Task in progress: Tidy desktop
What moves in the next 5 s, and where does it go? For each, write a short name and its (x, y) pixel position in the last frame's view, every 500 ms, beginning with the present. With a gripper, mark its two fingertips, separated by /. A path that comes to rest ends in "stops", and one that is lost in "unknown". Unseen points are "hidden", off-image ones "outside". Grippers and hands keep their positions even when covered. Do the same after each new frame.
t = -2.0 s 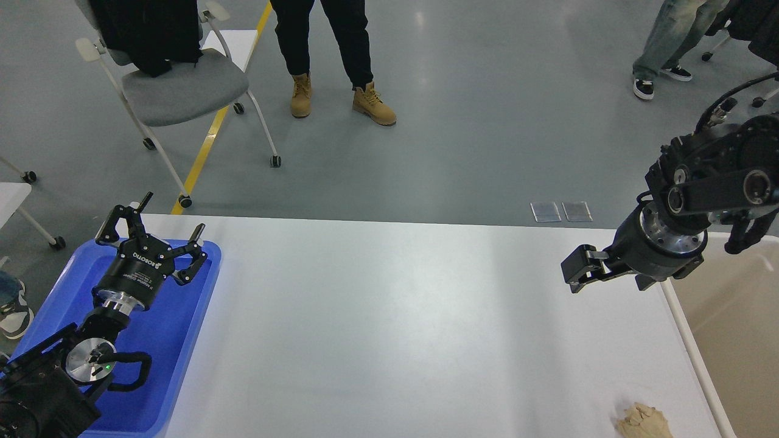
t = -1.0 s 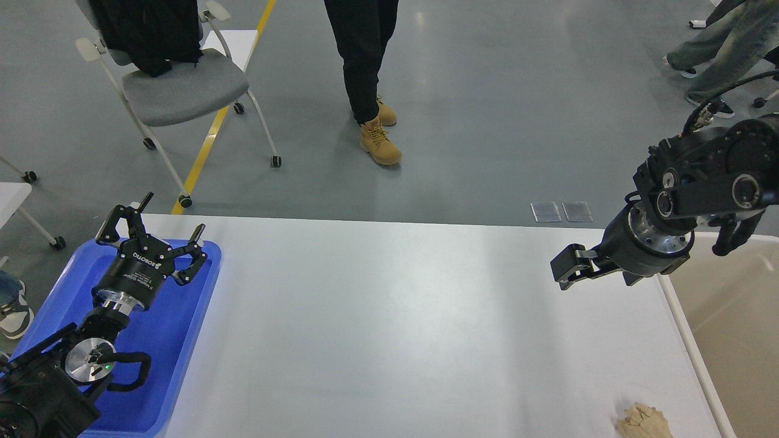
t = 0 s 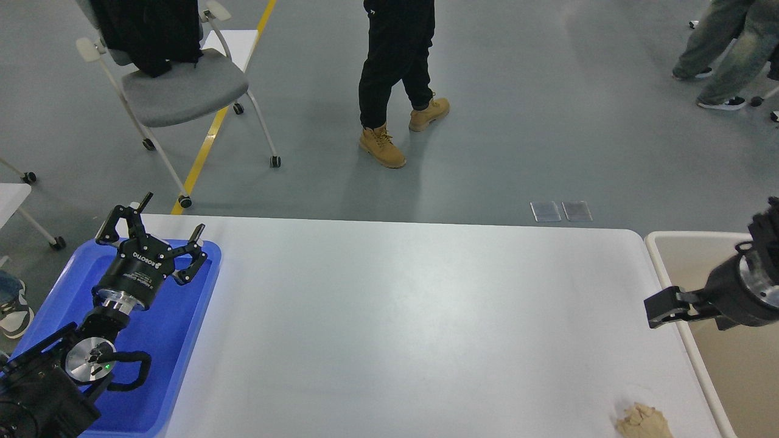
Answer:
crumpled brown paper: (644, 425) (644, 425) (644, 425) (644, 425) (644, 425) (646, 425) (651, 427) (657, 429) (681, 410) (679, 341) (700, 280)
robot's right gripper: (647, 312)/(708, 315) (692, 375)/(754, 380) (649, 394)/(705, 397) (620, 423)/(671, 424) (625, 424)/(676, 425) (624, 422)/(674, 423) (621, 423)/(640, 422) (635, 426)/(635, 426) (654, 393)/(654, 393) (642, 322)/(642, 322) (653, 260)/(653, 260)

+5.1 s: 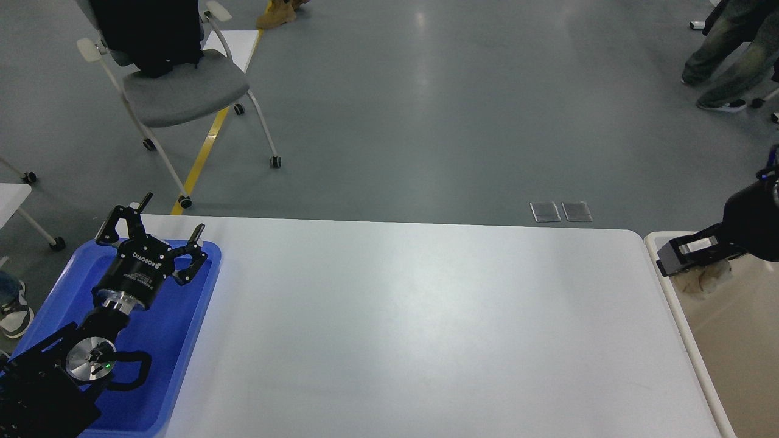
crumpled brown paper: (702, 273) (747, 245) hidden (777, 260) (774, 301) (770, 333) (735, 330) hidden hidden hidden hidden
aluminium foil tray: hidden hidden hidden hidden hidden hidden hidden hidden hidden (606, 11) (678, 38)
robot's right gripper: (656, 255)/(656, 255) (711, 217)/(711, 217) outside outside outside (773, 300)/outside outside outside outside outside outside/(763, 56)

